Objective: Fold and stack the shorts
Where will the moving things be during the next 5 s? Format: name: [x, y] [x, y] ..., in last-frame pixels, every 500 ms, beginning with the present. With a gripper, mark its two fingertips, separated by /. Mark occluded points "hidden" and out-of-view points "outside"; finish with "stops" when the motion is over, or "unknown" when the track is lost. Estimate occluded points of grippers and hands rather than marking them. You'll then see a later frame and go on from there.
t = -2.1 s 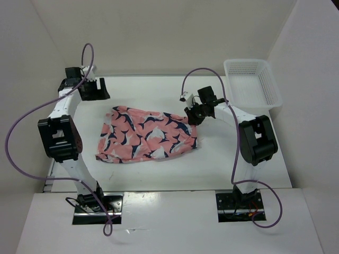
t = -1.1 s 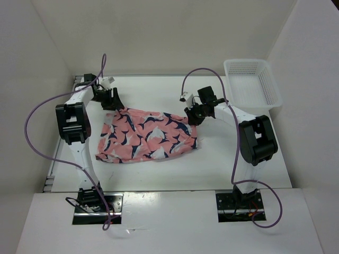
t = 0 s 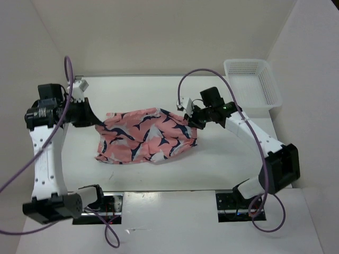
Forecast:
pink shark-print shorts: [146, 136] [145, 151] [146, 146] [147, 143] [151, 129] [152, 129] [153, 129] [152, 123] [148, 116] stops
robot's left gripper: [100, 121]/[100, 121] [95, 138]/[95, 138] [103, 116]/[103, 116] [113, 114]/[113, 114] [121, 87]/[121, 87] [128, 80]/[140, 82] [117, 88]/[131, 89] [111, 97]/[125, 99] [98, 98]/[113, 98] [105, 102]/[119, 101] [116, 101]/[116, 101]
robot's right gripper: [189, 125]/[189, 125] [189, 139]/[189, 139] [194, 138]/[194, 138] [197, 140]/[198, 137] [198, 135]/[198, 135] [198, 138]/[203, 131] [196, 139]/[202, 131] [195, 124]/[195, 124] [179, 110]/[186, 101] [183, 106]/[186, 102] [186, 104]/[186, 104]

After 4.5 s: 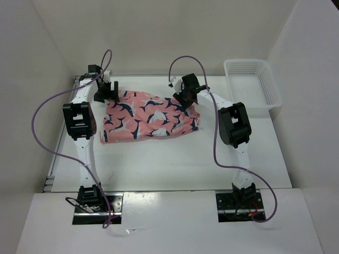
pink shark-print shorts: [148, 116] [149, 116] [149, 115] [151, 108] [155, 114] [158, 114] [159, 114] [160, 114] [157, 117] stops
robot's left gripper: [105, 102]/[119, 101] [116, 101]/[116, 101] [115, 89]/[115, 89] [135, 67]/[135, 67] [126, 89]/[126, 89] [119, 88]/[132, 89] [112, 116]/[125, 115] [118, 123]/[118, 123] [111, 129]/[112, 129] [108, 127]/[113, 127] [106, 133]/[113, 132]
robot's right gripper: [183, 106]/[186, 102] [186, 104]/[186, 104] [188, 104]/[188, 104] [189, 106]/[189, 106] [196, 110]/[196, 110] [201, 108]/[201, 108] [200, 108]/[200, 108] [201, 110]/[201, 110] [196, 112]/[205, 103] [190, 117]/[202, 114] [192, 131]/[203, 135]

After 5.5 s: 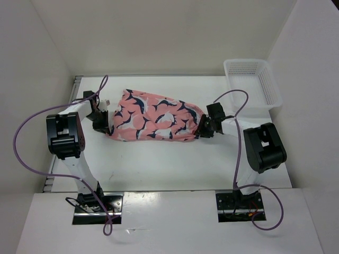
pink shark-print shorts: [155, 118] [155, 118] [160, 122] [163, 124] [166, 125] [168, 124] [168, 123] [168, 124] [169, 126] [162, 128] [152, 124]
robot's left gripper: [109, 134]/[109, 134] [108, 136]/[108, 136] [114, 141]/[115, 141] [118, 116]/[124, 115] [169, 103]/[175, 106] [178, 115]/[184, 118] [165, 101]/[174, 105] [131, 123]/[140, 124] [145, 122]/[146, 122] [147, 121]/[147, 121] [145, 119]/[145, 119]
robot's right gripper: [195, 134]/[198, 136] [200, 133]/[200, 133] [209, 131]/[209, 131] [213, 127]/[213, 127] [216, 123]/[216, 123] [217, 113]/[217, 113] [218, 105]/[218, 105] [210, 103]/[210, 103] [187, 101]/[187, 101] [154, 119]/[154, 119] [143, 105]/[143, 105]

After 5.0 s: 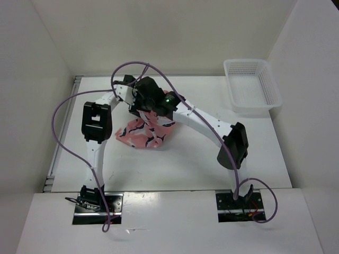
pink shark-print shorts: [151, 124] [145, 124] [139, 123] [139, 123] [139, 123] [139, 123] [136, 121] [134, 119] [139, 117] [151, 117] [160, 117]
robot's left gripper: [145, 119]/[145, 119] [138, 114]/[143, 115] [118, 112]/[126, 111] [122, 115]/[124, 115] [112, 115]/[120, 112] [121, 104]/[132, 102] [133, 110]/[139, 111] [133, 106]/[133, 106] [129, 104]/[132, 105] [119, 101]/[130, 101] [128, 103]/[139, 104]
robot's right gripper: [139, 103]/[139, 103] [128, 106]/[128, 106] [126, 109]/[126, 109] [124, 111]/[124, 111] [114, 107]/[123, 94] [154, 106]/[166, 100] [157, 133]/[168, 130] [150, 128]/[160, 126] [149, 129]/[153, 128] [155, 127]/[155, 127] [179, 123]/[187, 116]

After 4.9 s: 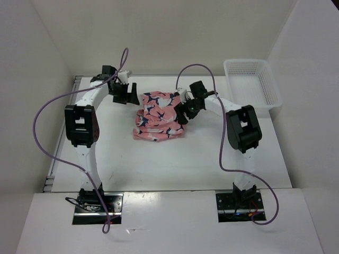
robot's left gripper: [128, 103]/[139, 104] [145, 108]/[153, 110] [146, 110]/[149, 111] [146, 109]/[146, 109] [140, 106]/[151, 108] [136, 109]/[144, 110] [141, 123]/[148, 124] [142, 129]/[142, 129] [137, 131]/[145, 131] [136, 104]/[147, 105] [143, 111]/[145, 111]
robot's right gripper: [179, 123]/[187, 116] [180, 135]/[189, 130] [175, 133]/[182, 130] [180, 131]/[180, 131] [173, 134]/[179, 127] [173, 98]/[183, 95] [175, 96]/[183, 95] [179, 99]/[179, 99] [173, 95]/[184, 94] [178, 107]/[187, 102] [179, 137]/[181, 134]

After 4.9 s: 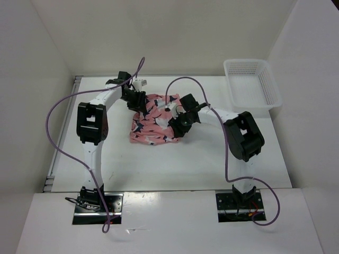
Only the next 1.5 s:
robot's left gripper: [142, 113]/[147, 113] [140, 108]/[147, 109] [123, 86]/[136, 88] [85, 105]/[101, 103]
robot's right gripper: [176, 136]/[180, 131] [180, 134]/[184, 128] [190, 85]/[203, 76] [216, 98]/[232, 92]

